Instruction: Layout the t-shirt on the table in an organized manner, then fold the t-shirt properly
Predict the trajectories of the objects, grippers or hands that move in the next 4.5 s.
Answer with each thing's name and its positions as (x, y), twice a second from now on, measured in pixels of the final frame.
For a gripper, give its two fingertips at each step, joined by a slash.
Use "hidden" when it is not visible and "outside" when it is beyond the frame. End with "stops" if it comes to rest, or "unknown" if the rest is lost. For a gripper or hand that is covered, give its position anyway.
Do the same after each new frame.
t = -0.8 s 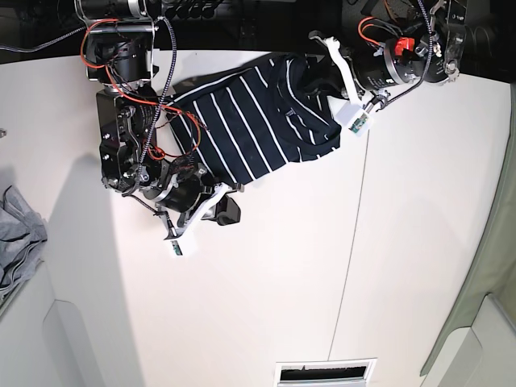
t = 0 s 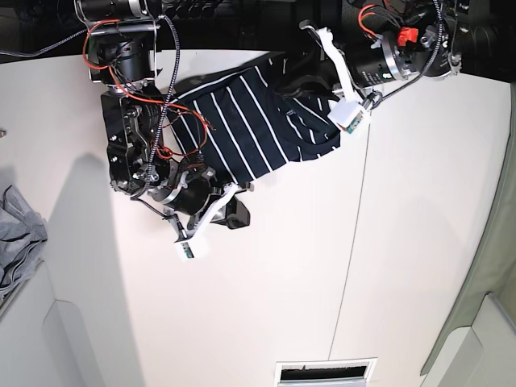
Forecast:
navy striped t-shirt: (248, 119) (252, 118) (250, 127) (267, 119) (274, 115) (273, 115) (274, 124) (275, 139) (277, 148) (277, 148)
robot's left gripper: (272, 90)/(272, 90) (276, 89)/(276, 89) (291, 143)/(290, 143) (289, 162)/(288, 162) (296, 184)/(296, 183) (289, 101)/(289, 101) (284, 125)/(283, 125) (287, 160)/(287, 160) (298, 154)/(298, 153) (381, 69)/(381, 69)
robot's right gripper: (246, 231)/(245, 231) (285, 199)/(284, 199) (232, 177)/(231, 177) (240, 132)/(239, 132) (222, 170)/(222, 170) (279, 179)/(278, 179) (275, 167)/(274, 167) (269, 198)/(269, 198) (272, 215)/(271, 215) (228, 101)/(227, 101)

